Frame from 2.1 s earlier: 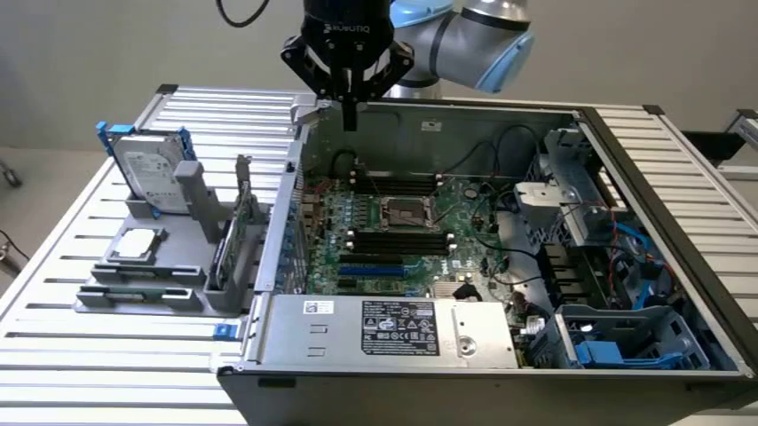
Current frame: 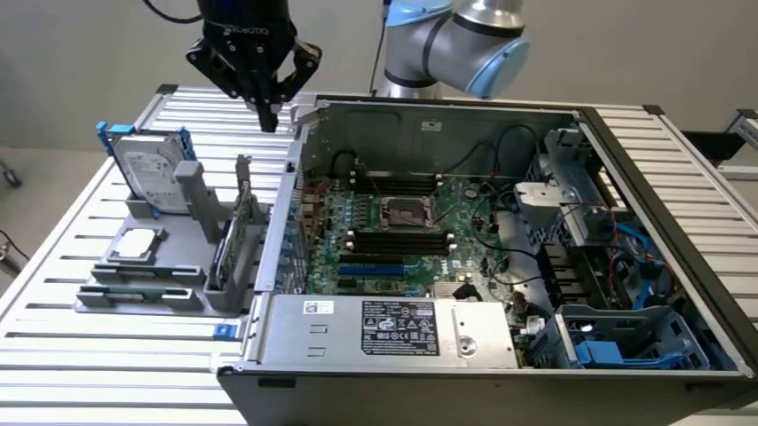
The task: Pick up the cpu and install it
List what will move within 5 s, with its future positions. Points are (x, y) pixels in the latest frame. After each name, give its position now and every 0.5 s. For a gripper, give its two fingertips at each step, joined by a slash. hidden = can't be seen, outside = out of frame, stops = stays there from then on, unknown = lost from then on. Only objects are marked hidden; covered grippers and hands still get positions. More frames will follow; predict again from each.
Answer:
gripper: (272, 129)/(272, 129) (252, 131)/(252, 131) (233, 132)/(232, 132) (214, 133)/(214, 133) (196, 135)/(196, 135) (179, 137)/(178, 137) (162, 139)/(161, 139) (145, 140)/(145, 140) (129, 142)/(129, 142) (114, 144)/(114, 144) (102, 145)/(101, 145)

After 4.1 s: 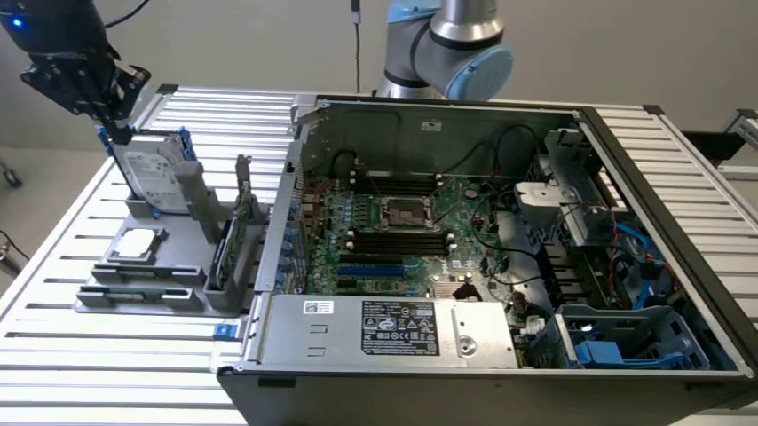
gripper: (126, 143)/(126, 143) (111, 144)/(111, 144) (102, 145)/(101, 145) (102, 145)/(101, 145) (102, 145)/(101, 145) (103, 145)/(100, 145) (110, 146)/(92, 145) (121, 148)/(84, 146) (126, 153)/(83, 151) (129, 160)/(86, 158) (129, 169)/(86, 167)

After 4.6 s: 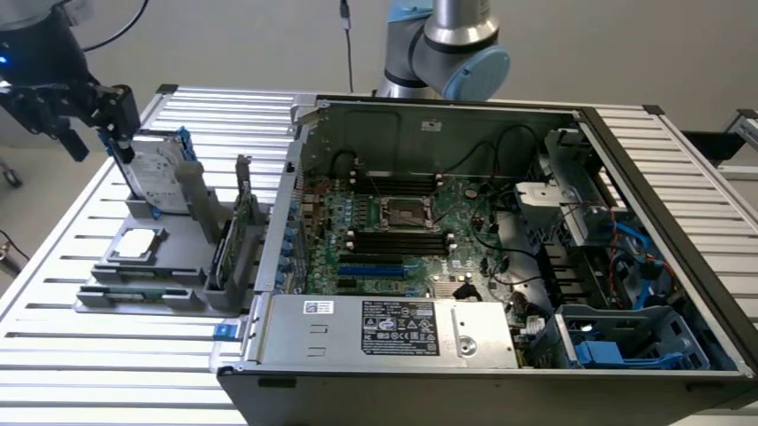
gripper: (129, 162)/(86, 160) (129, 171)/(86, 169) (129, 181)/(86, 179) (131, 189)/(88, 187) (135, 195)/(92, 193) (138, 201)/(96, 199) (140, 206)/(99, 205) (143, 212)/(102, 210) (146, 217)/(105, 216) (148, 223)/(108, 221) (150, 228)/(110, 227)

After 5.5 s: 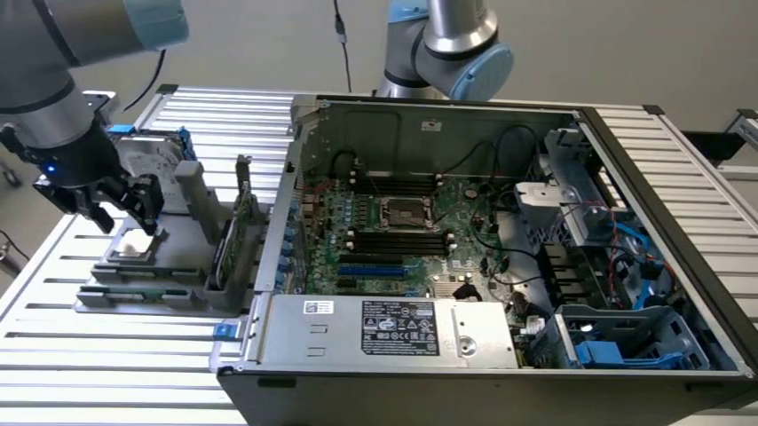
gripper: (153, 233)/(113, 232) (155, 237)/(116, 236) (156, 240)/(117, 239) (156, 241)/(117, 240) (156, 242)/(117, 241) stops

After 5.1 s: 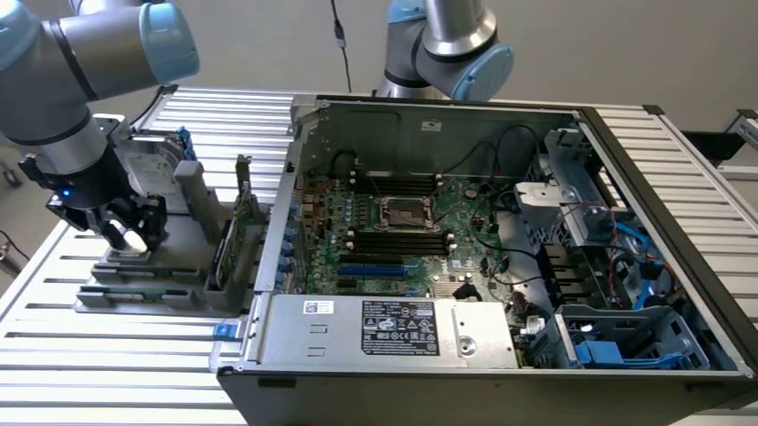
square silver CPU: (135, 243) (134, 242) (132, 237) (126, 227) (120, 216) (115, 206) (115, 192) (117, 179) (121, 164) (135, 155) (152, 147)
gripper: (154, 248)/(121, 246) (154, 248)/(122, 246) (152, 243)/(120, 242) (147, 235)/(115, 233) (141, 224)/(108, 223) (136, 213)/(102, 211) (136, 200)/(101, 198) (138, 186)/(102, 184) (145, 172)/(107, 170) (158, 154)/(119, 152) (173, 142)/(133, 140)

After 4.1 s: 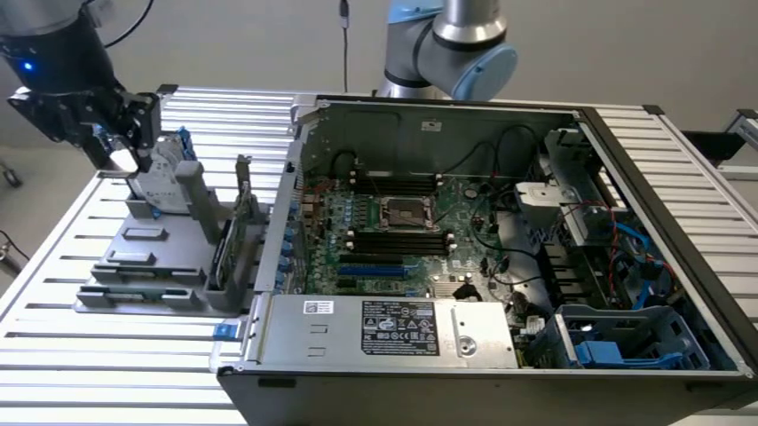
square silver CPU: (122, 161) (138, 153) (155, 146) (172, 139) (189, 132) (210, 132) (231, 131) (252, 130) (272, 129) (293, 128) (313, 128)
gripper: (147, 169)/(109, 167) (161, 151)/(122, 149) (176, 141)/(136, 138) (196, 138)/(156, 136) (216, 138)/(176, 135) (236, 137)/(196, 135) (256, 137)/(217, 134) (276, 136)/(237, 134) (296, 135)/(257, 133) (316, 135)/(277, 133) (335, 135)/(297, 133)

